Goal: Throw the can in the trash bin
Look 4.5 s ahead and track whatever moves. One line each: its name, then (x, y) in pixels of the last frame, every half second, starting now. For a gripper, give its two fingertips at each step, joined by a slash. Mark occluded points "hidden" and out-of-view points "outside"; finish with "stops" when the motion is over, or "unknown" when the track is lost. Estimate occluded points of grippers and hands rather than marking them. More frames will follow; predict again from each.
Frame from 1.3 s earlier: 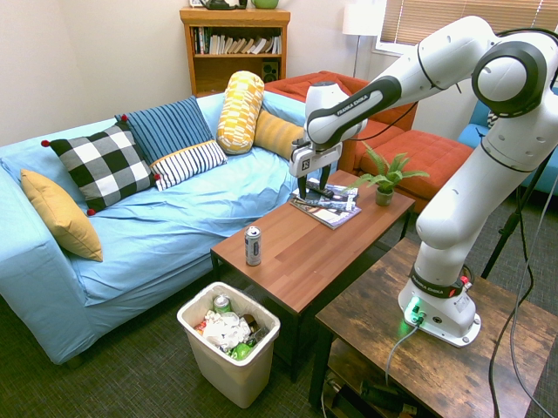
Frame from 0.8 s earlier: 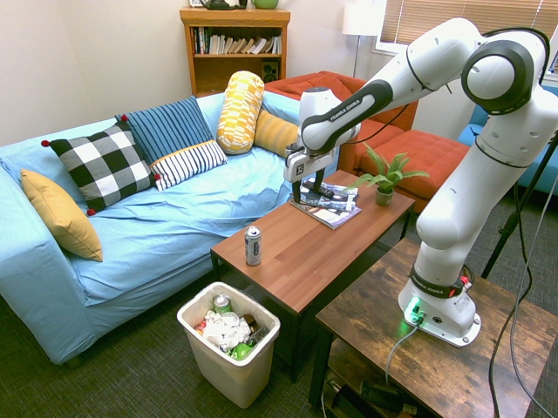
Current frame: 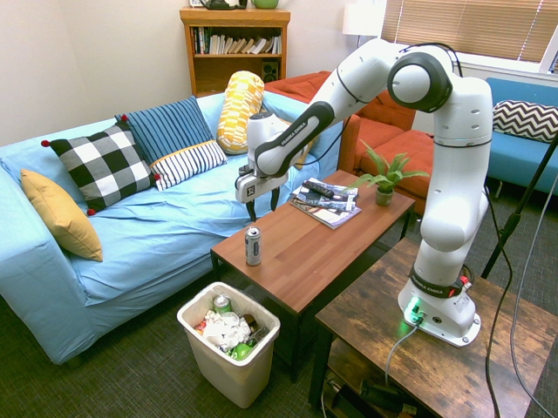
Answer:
silver drink can: (253, 246) (253, 246) (253, 246) (253, 246) (253, 246) (254, 245) (252, 247) (236, 261) (223, 274) (226, 283)
robot gripper: (254, 221)/(273, 211) (248, 232)/(269, 222) (248, 237)/(269, 228) (248, 244)/(268, 234) (247, 248)/(267, 238) (249, 247)/(266, 238) (248, 250)/(260, 241) (234, 266)/(245, 254) (221, 281)/(231, 267) (221, 290)/(233, 277)

